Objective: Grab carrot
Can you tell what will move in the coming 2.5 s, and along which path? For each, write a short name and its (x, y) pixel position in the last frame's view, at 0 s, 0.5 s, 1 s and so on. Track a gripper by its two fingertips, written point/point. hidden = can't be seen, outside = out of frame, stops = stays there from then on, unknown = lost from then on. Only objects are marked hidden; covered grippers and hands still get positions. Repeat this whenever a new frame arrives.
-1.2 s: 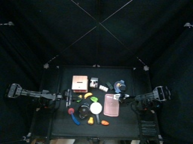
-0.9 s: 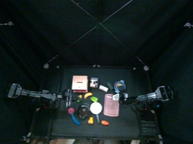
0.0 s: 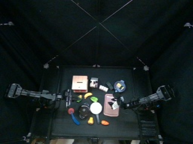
robot's right gripper: (108, 104)/(112, 100) (106, 118)/(108, 112) (104, 127)/(105, 121) (103, 127)/(105, 121) stops

